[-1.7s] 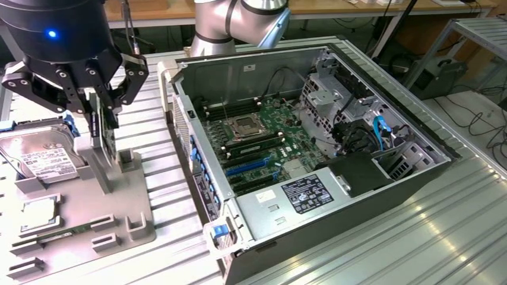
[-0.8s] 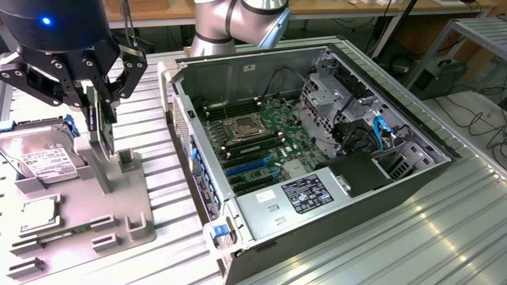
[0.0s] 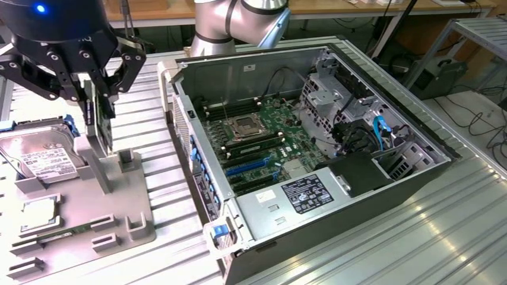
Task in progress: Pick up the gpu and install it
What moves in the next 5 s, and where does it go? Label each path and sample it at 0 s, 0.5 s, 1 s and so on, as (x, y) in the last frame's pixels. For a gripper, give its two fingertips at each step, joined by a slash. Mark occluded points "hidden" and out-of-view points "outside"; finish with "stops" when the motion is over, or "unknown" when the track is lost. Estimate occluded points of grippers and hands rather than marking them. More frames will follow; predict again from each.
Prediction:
graphics card: (97, 118) (96, 114) (95, 111) (93, 108) (93, 106) (92, 104) (91, 101) (90, 98) (88, 95) (87, 92) (88, 91)
gripper: (111, 116)/(94, 118) (109, 113)/(93, 115) (108, 110)/(92, 112) (107, 106)/(90, 108) (106, 104)/(89, 106) (106, 102)/(88, 104) (105, 100)/(87, 102) (104, 97)/(86, 99) (103, 94)/(85, 96) stops

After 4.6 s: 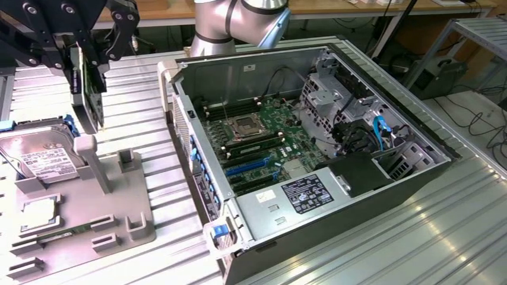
graphics card: (87, 91) (88, 91) (90, 91) (91, 90) (93, 89) (95, 89) (97, 89) (98, 88) (99, 87) stops
gripper: (101, 90)/(83, 92) (101, 91)/(83, 93) (103, 90)/(85, 92) (105, 90)/(87, 92) (106, 90)/(89, 92) (108, 90)/(91, 92) (110, 90)/(92, 91) (112, 89)/(94, 91) (113, 89)/(95, 91) stops

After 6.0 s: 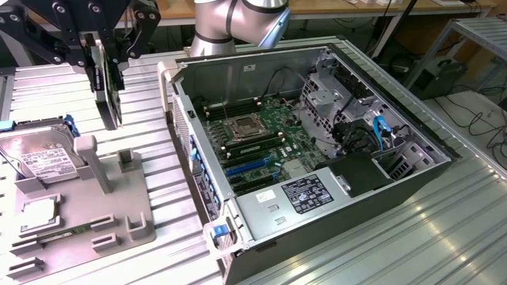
graphics card: (107, 86) (110, 86) (112, 85) (115, 85) (117, 84) (119, 84) (121, 83) (124, 83) (127, 82) (130, 82) (133, 81)
gripper: (119, 88)/(102, 90) (122, 88)/(105, 90) (124, 87)/(107, 89) (126, 87)/(109, 89) (128, 87)/(111, 89) (130, 87)/(113, 88) (132, 86)/(115, 88) (135, 86)/(118, 88) (137, 85)/(121, 87) (140, 85)/(124, 87) (142, 85)/(126, 86)

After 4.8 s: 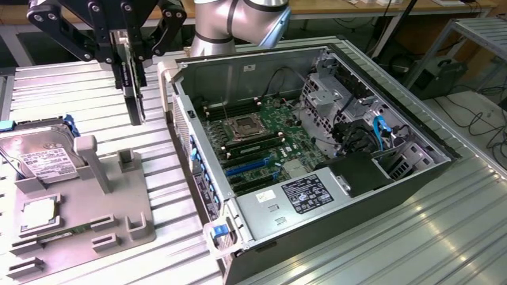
graphics card: (132, 82) (134, 81) (138, 80) (141, 80) (146, 79) (149, 79) (152, 78) (154, 78) (159, 77) (165, 77) (170, 76)
gripper: (142, 85)/(125, 87) (144, 85)/(127, 86) (146, 84)/(130, 86) (150, 84)/(134, 85) (154, 83)/(138, 85) (157, 83)/(141, 84) (159, 82)/(143, 84) (161, 82)/(145, 84) (163, 82)/(147, 83) (165, 81)/(149, 83) (173, 80)/(158, 82)

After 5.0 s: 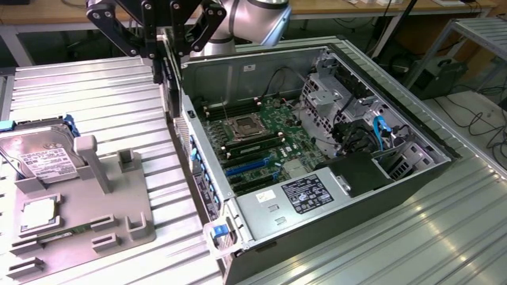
graphics card: (170, 76) (179, 75) (189, 74) (198, 74) (207, 73) (211, 72) (213, 72) (216, 72) (218, 71) stops
gripper: (173, 80)/(158, 82) (191, 78)/(176, 79) (204, 76)/(191, 77) (207, 75)/(193, 77) (209, 75)/(195, 77) (212, 75)/(198, 76) (214, 74)/(201, 76) (217, 74)/(203, 75) (219, 74)/(206, 75) stops

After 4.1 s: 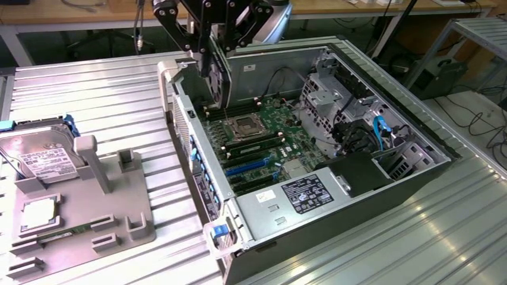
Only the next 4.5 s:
graphics card: (219, 71) (220, 71) (222, 71) (224, 71) (226, 71) (227, 71) (229, 70) (230, 70) stops
gripper: (219, 74)/(206, 75) (221, 73)/(207, 75) (222, 73)/(209, 75) (223, 73)/(210, 74) (225, 73)/(212, 74) (226, 73)/(213, 74) (227, 72)/(214, 74) (228, 72)/(215, 74) stops

